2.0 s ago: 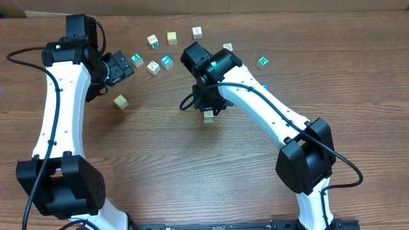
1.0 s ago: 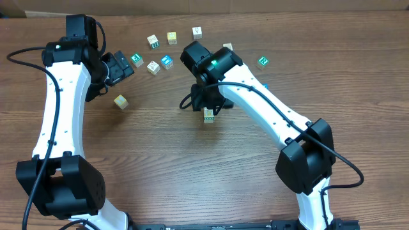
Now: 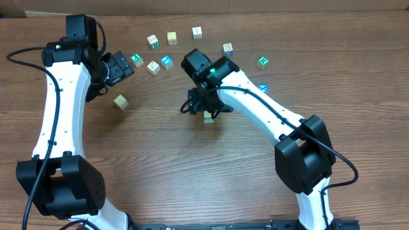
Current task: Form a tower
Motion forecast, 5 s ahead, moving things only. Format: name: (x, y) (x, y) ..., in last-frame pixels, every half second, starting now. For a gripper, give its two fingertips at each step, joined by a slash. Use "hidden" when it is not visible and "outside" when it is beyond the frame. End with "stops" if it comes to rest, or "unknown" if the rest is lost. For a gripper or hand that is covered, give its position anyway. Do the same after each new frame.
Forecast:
robot's right gripper: (197, 109)/(220, 108) (202, 110)/(215, 109) (205, 110)/(213, 110) (207, 112)/(214, 111) (207, 112)/(215, 111) (206, 112)/(214, 111) (206, 112)/(214, 111) (204, 112)/(215, 111) (200, 112)/(219, 111) (203, 107)/(215, 106) (203, 106)/(217, 105)

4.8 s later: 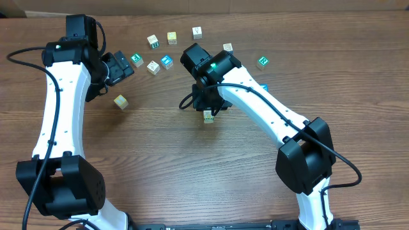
robot's right gripper: (204, 106)/(215, 106) (196, 107)/(225, 105) (196, 111)/(226, 109) (203, 114)/(221, 113) (207, 114)/(216, 114) stops

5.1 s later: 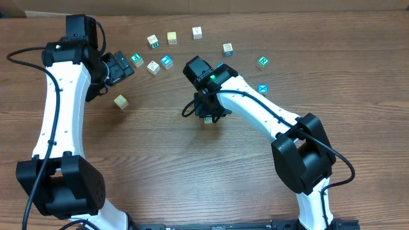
robot's right gripper: (206, 112)/(215, 112) (205, 113)/(217, 112) (194, 110)/(224, 107) (213, 68)/(247, 69) (292, 48)/(323, 61) (311, 47)/(341, 63) stops

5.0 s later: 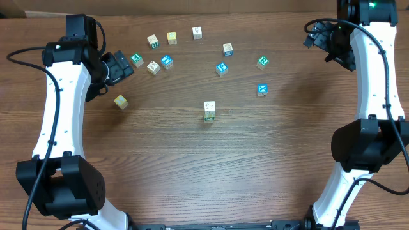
robot's left gripper: (100, 90)/(128, 72) (107, 107)/(134, 93) (113, 122)/(138, 109) (112, 121)/(137, 109) (112, 138)/(138, 127) (108, 149)/(134, 136) (106, 156)/(132, 142) (105, 165)/(131, 151) (102, 159)/(130, 147) (98, 143)/(130, 135) (92, 139)/(127, 132)

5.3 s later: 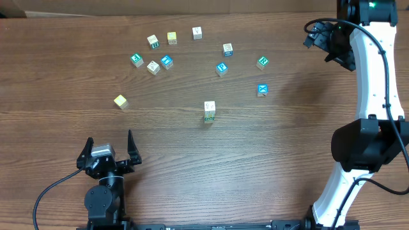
robot's right gripper: (311, 47)/(341, 63) (311, 47)/(341, 63) (311, 47)/(341, 63) (304, 50)/(322, 60) (230, 79)/(259, 82) (198, 104)/(231, 100) (197, 112)/(226, 107) (199, 115)/(224, 111) (199, 116)/(220, 113) (201, 116)/(221, 112) (208, 115)/(215, 114)

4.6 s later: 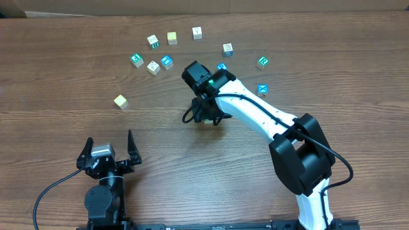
robot's right gripper: (203, 116)/(220, 113) (208, 115)/(215, 114) (208, 114)/(215, 113) (208, 114)/(215, 113) (201, 115)/(223, 112) (192, 96)/(223, 92) (252, 67)/(271, 70) (302, 84)/(302, 84) (261, 117)/(261, 117) (238, 124)/(238, 124) (225, 121)/(225, 121)

